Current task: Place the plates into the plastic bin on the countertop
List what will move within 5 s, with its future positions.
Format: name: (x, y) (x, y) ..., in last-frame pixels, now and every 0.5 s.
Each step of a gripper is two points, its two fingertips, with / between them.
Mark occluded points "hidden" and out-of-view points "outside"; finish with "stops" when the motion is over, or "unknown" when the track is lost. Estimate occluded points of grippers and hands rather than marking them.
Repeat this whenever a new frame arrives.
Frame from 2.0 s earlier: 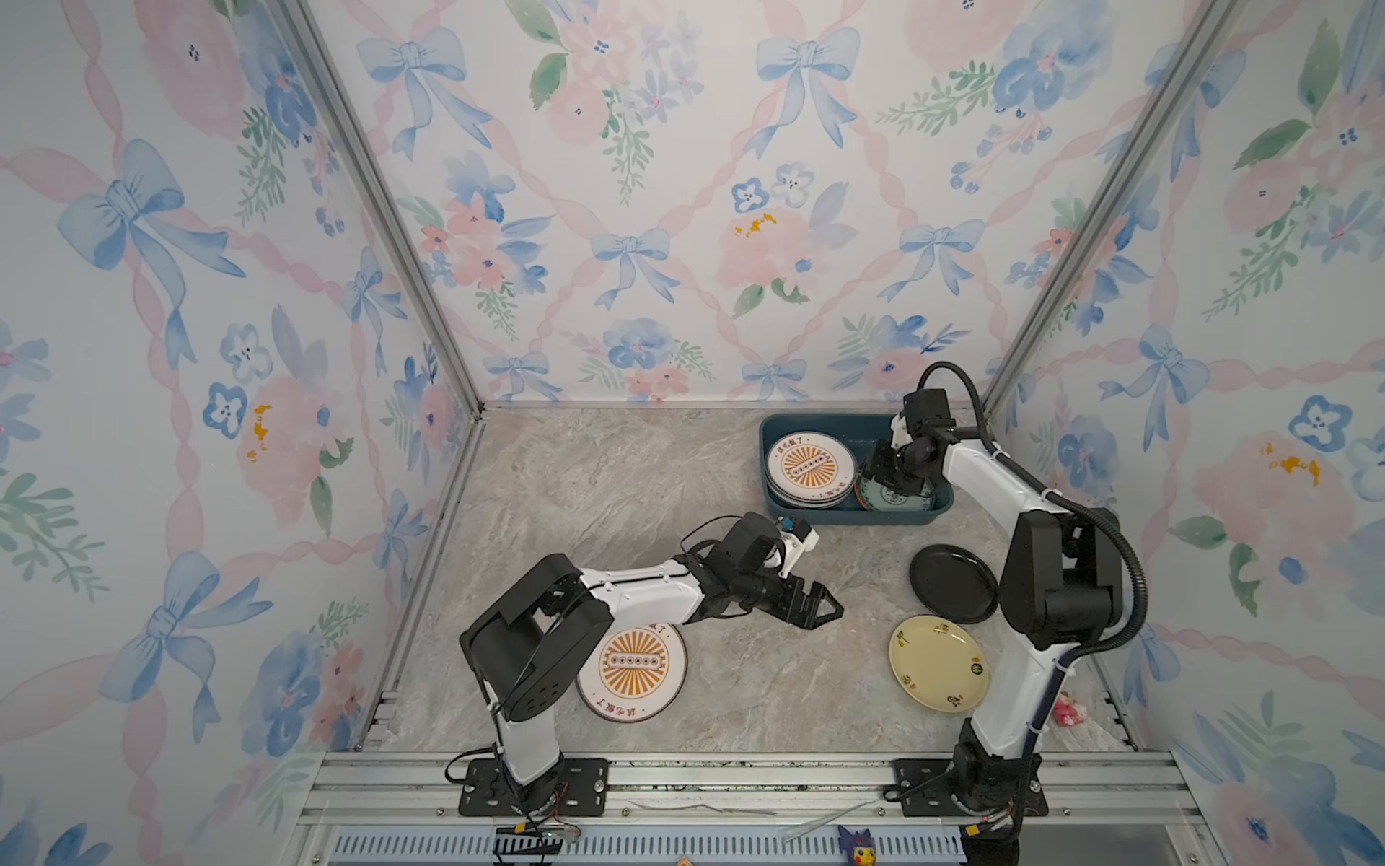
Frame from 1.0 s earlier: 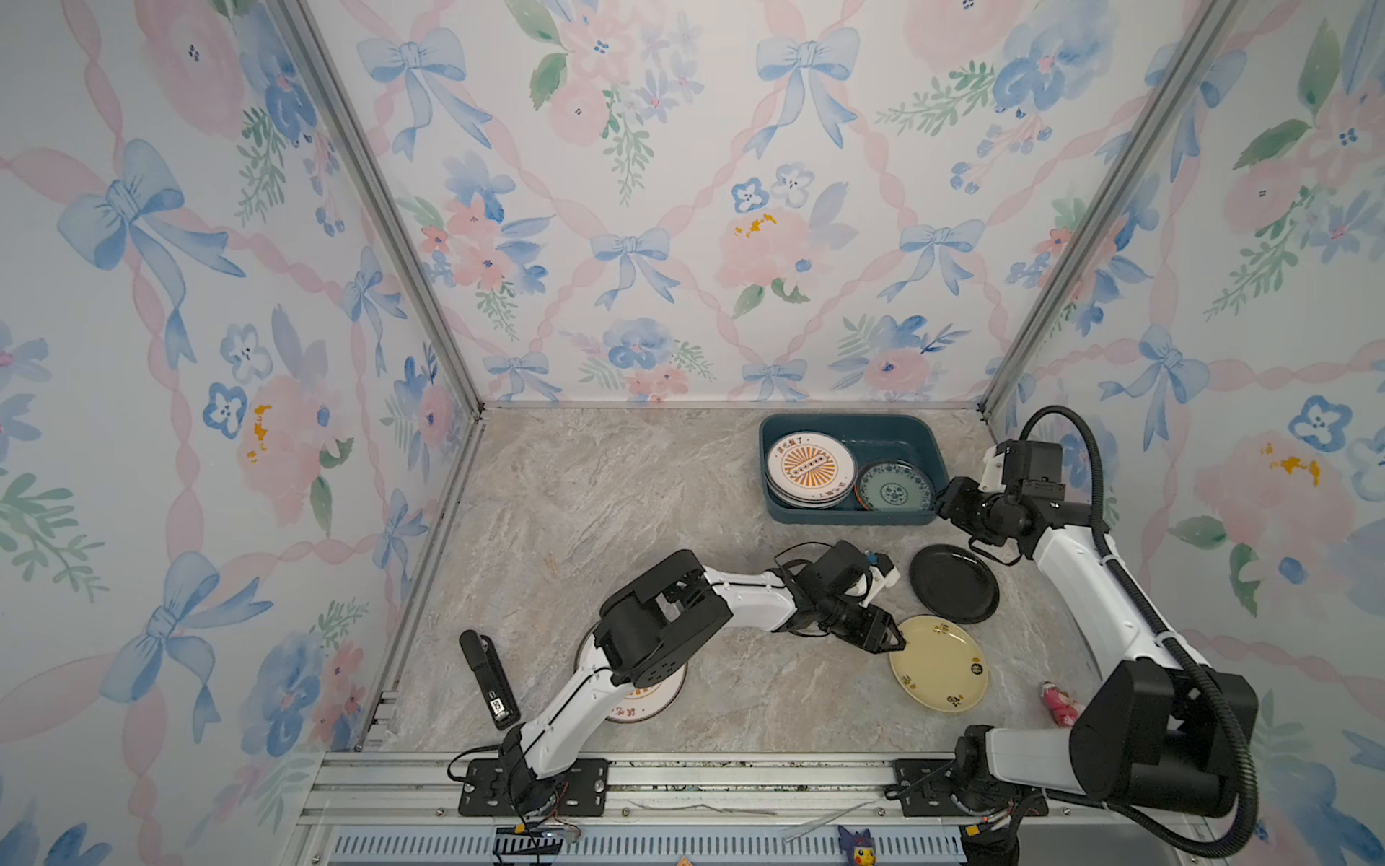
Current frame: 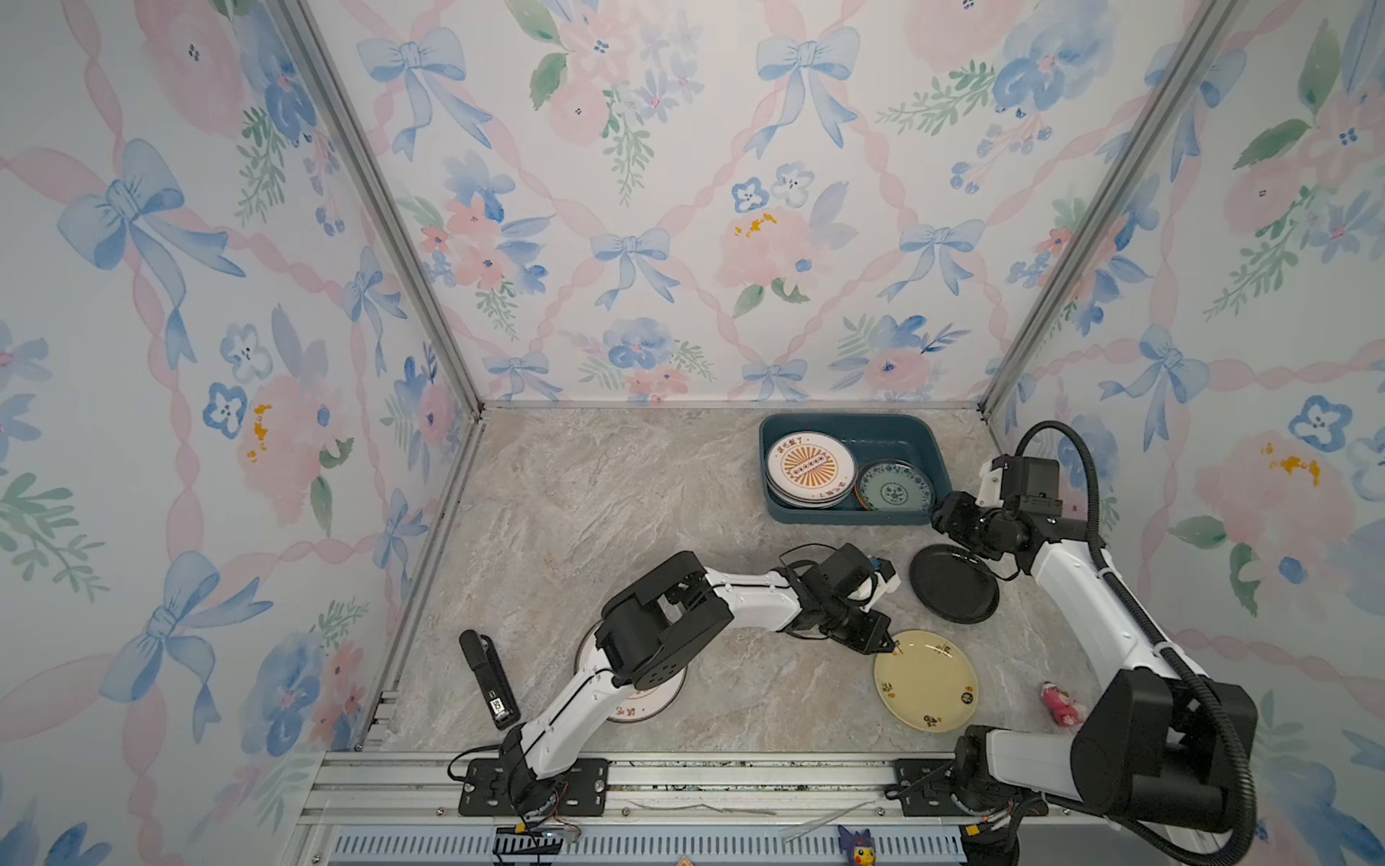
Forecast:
yellow plate: (926, 680) (831, 645) (791, 587) (770, 564) (763, 556) (760, 547) (777, 529) (865, 476) (900, 476) stops
robot's left gripper: (889, 647)/(892, 648) (800, 616)/(802, 617) (751, 562)/(753, 562) (738, 544)/(740, 544) (731, 536)/(733, 537) (725, 530)/(728, 530) (708, 531)/(747, 531) (696, 543)/(736, 545) stops
robot's right gripper: (931, 513)/(955, 527) (890, 528)/(911, 542) (843, 543)/(855, 554) (800, 555)/(809, 561) (783, 549)/(784, 551) (778, 546)/(778, 547) (787, 538)/(787, 538) (883, 472)/(884, 472) (922, 482)/(923, 482) stops

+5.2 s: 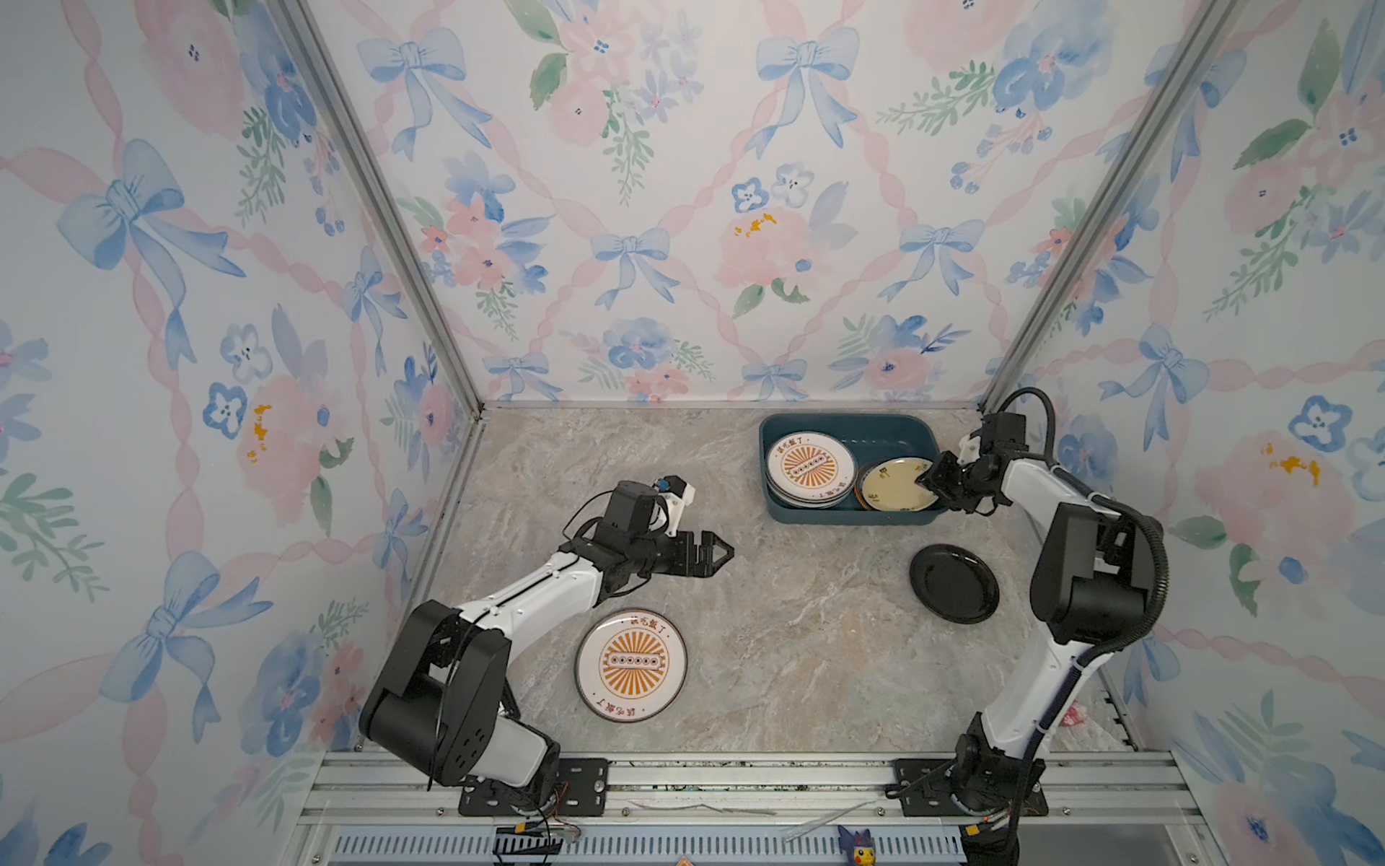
black plate: (954, 582) (954, 582) (954, 582) (954, 582) (954, 582) (954, 582) (954, 581) (948, 574) (931, 577) (914, 586) (868, 579)
robot's left gripper: (692, 550)/(732, 553) (692, 551)/(732, 553) (692, 551)/(732, 554) (694, 553)/(733, 556) (699, 553)/(738, 557) (700, 553)/(739, 557) (702, 550)/(740, 555) (702, 552)/(740, 557) (702, 558)/(740, 561) (714, 565)/(751, 570) (733, 568)/(766, 576)
robot's right gripper: (918, 480)/(930, 491) (920, 480)/(938, 494) (930, 484)/(950, 498) (957, 516)/(981, 530) (958, 583)/(980, 603) (947, 604)/(965, 627) (951, 617)/(966, 641) (956, 598)/(966, 619) (961, 606)/(962, 607) (949, 612)/(949, 612) (896, 598)/(896, 598)

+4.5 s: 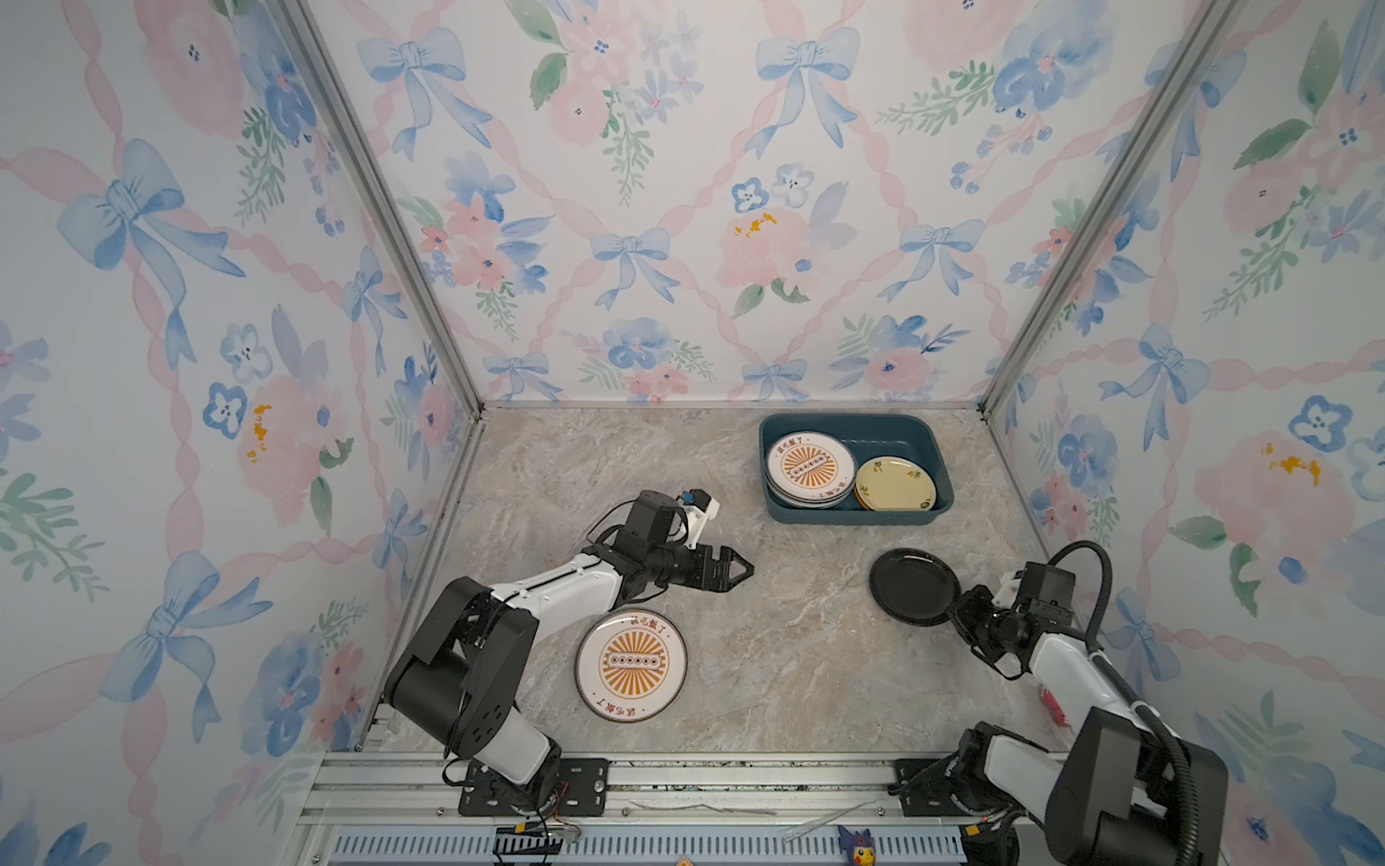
black plate: (913, 587) (865, 579) (820, 571) (789, 565) (775, 563) (774, 562) (776, 561) (792, 547) (834, 514) (877, 481) (898, 471)
robot's left gripper: (716, 565)/(752, 571) (733, 569)/(767, 576) (742, 571)/(772, 579) (748, 577)/(767, 581) (747, 567)/(749, 567) (751, 570)/(753, 570) (751, 567)/(753, 567) (749, 569)/(763, 572) (735, 560)/(766, 568) (719, 566)/(754, 575) (718, 566)/(753, 575)
robot's right gripper: (947, 611)/(947, 612) (893, 596)/(893, 596) (855, 573)/(856, 574) (822, 566)/(822, 567) (810, 569)/(810, 569) (800, 556)/(809, 560) (799, 550)/(801, 550) (801, 547)/(802, 547) (855, 495)/(855, 495) (912, 472)/(913, 472) (926, 477)/(927, 477)

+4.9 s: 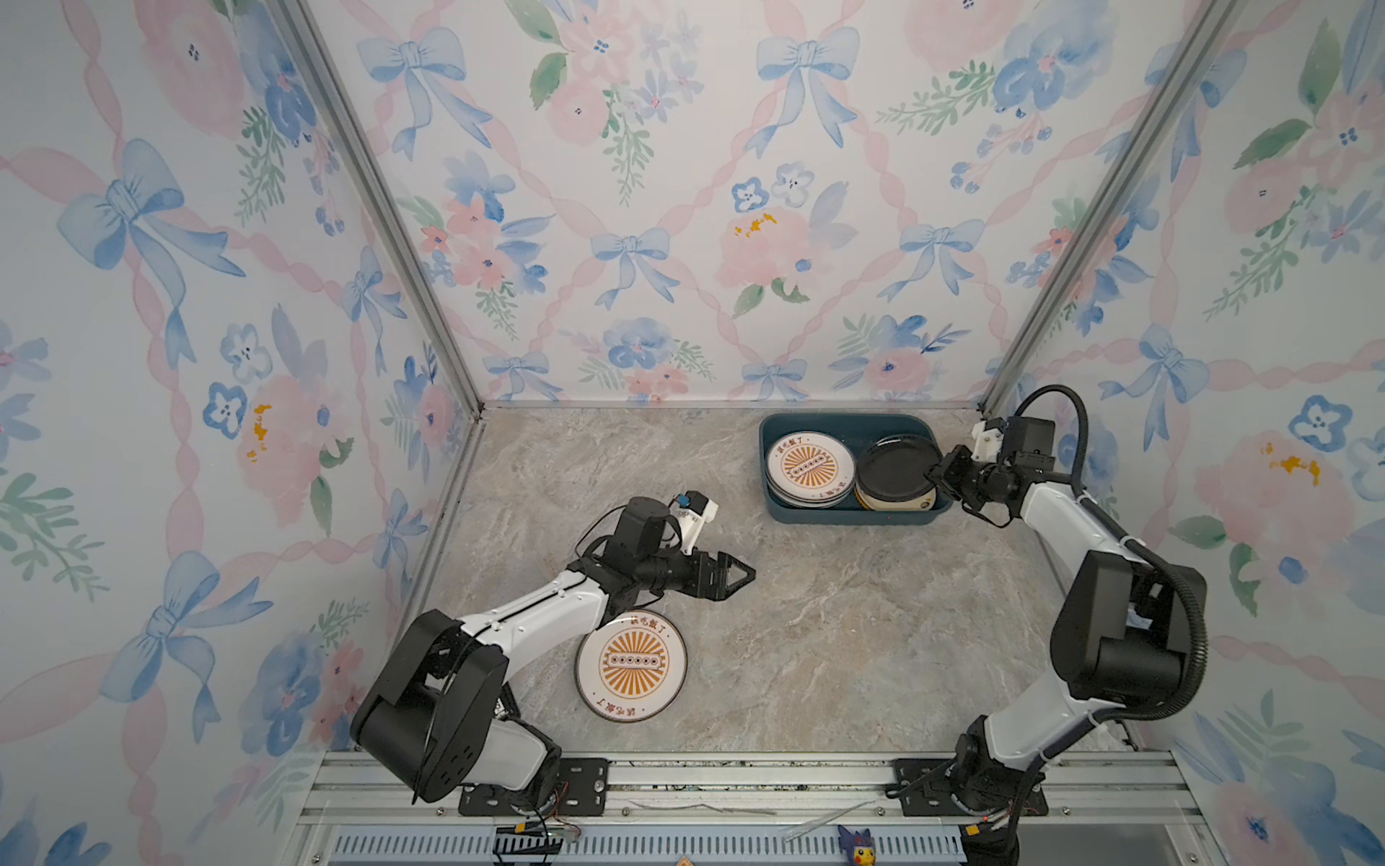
robot's left gripper: (718, 566)/(753, 575) (718, 566)/(753, 575) (718, 566)/(753, 575) (717, 567)/(753, 576) (716, 567)/(752, 575) (716, 567)/(752, 575) (708, 562)/(745, 569) (636, 531)/(677, 523) (609, 532)/(653, 521) stops
robot's right gripper: (927, 471)/(927, 471) (928, 480)/(929, 480) (929, 484)/(929, 484) (927, 485)/(935, 492) (927, 485)/(940, 496) (933, 485)/(949, 497) (943, 470)/(961, 482) (792, 550)/(812, 554) (704, 617)/(724, 620) (662, 636)/(679, 638) (664, 648)/(668, 648)

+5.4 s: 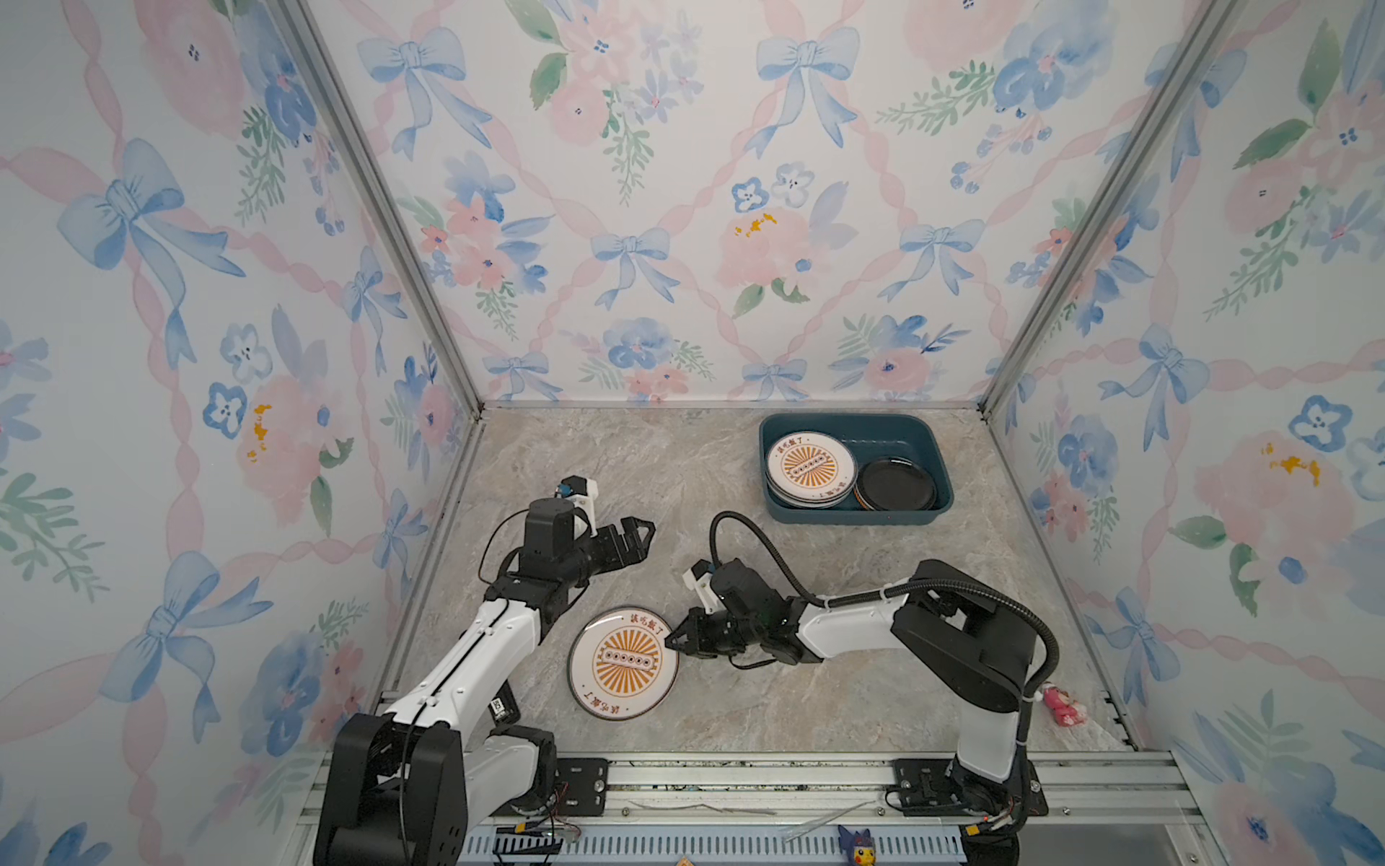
white plate with orange sunburst: (623, 662) (689, 596) (740, 542) (738, 547) (738, 542) (742, 548) (747, 559) (751, 563) (753, 565) (753, 565) (765, 550)
robot's left gripper: (610, 539)/(653, 527) (618, 541)/(658, 530) (644, 541)/(676, 533) (687, 545)/(702, 542) (703, 539)/(705, 538) (709, 539)/(711, 539) (712, 547)/(714, 547) (717, 550)/(719, 550) stops
robot's right gripper: (667, 642)/(668, 642) (734, 577)/(734, 577) (787, 535)/(787, 535) (786, 540)/(786, 540) (784, 536)/(784, 536) (784, 532)/(791, 536) (779, 524)/(788, 528) (774, 541)/(779, 542) (770, 548)/(770, 548) (770, 547)/(770, 547) (780, 537)/(780, 537)

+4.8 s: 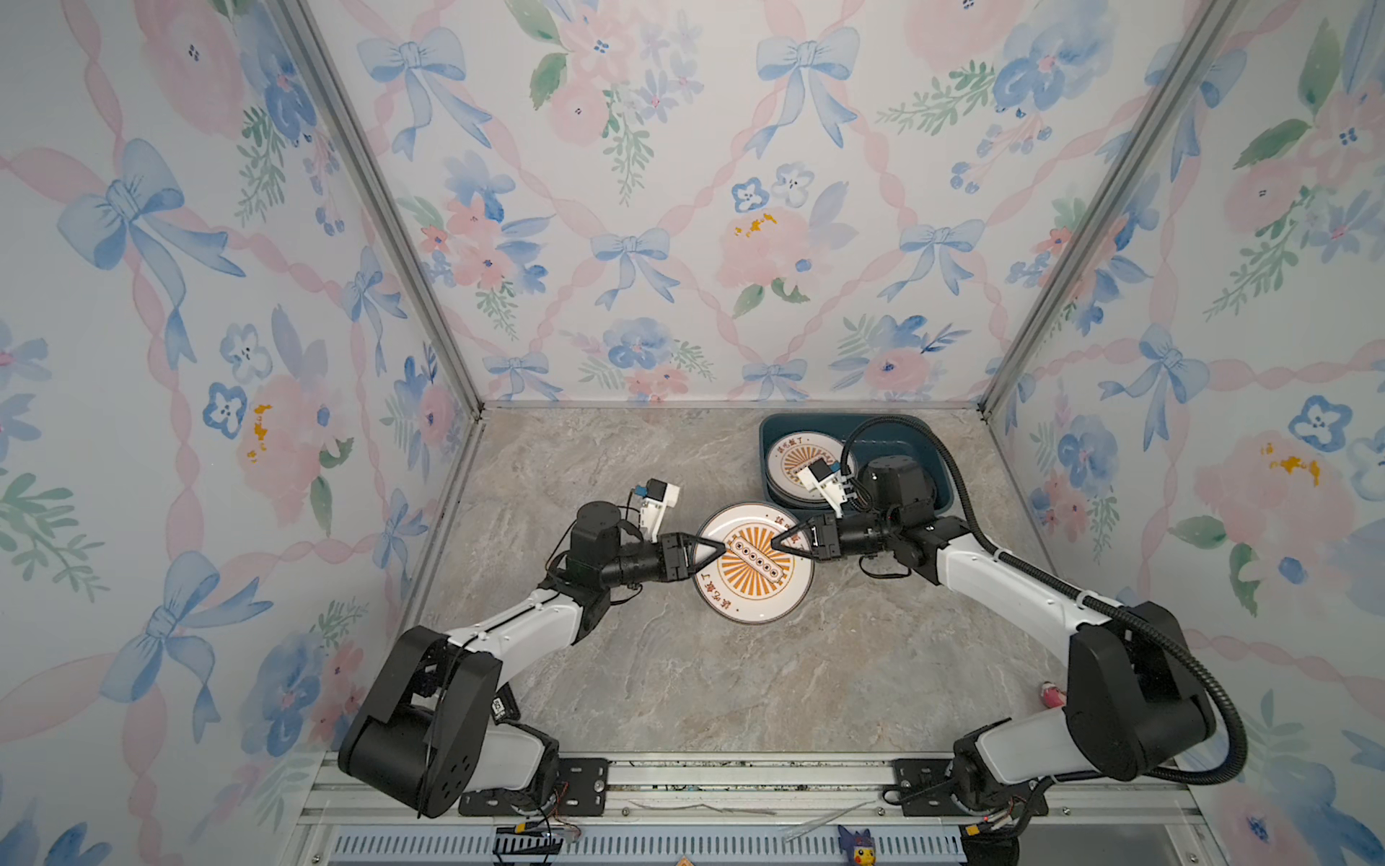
white plate with orange sunburst: (753, 563) (783, 530) (823, 477) (829, 466) (824, 463) (823, 461) (822, 459) (819, 460) stops
robot's right gripper: (773, 544)/(773, 544) (806, 516)/(807, 516) (853, 468)/(854, 468) (853, 464)/(854, 464) (847, 462)/(848, 462) (845, 460)/(845, 460) (843, 459)/(843, 460) (839, 462)/(842, 466) (837, 456)/(848, 470) (851, 455)/(873, 466) (857, 448)/(887, 451)

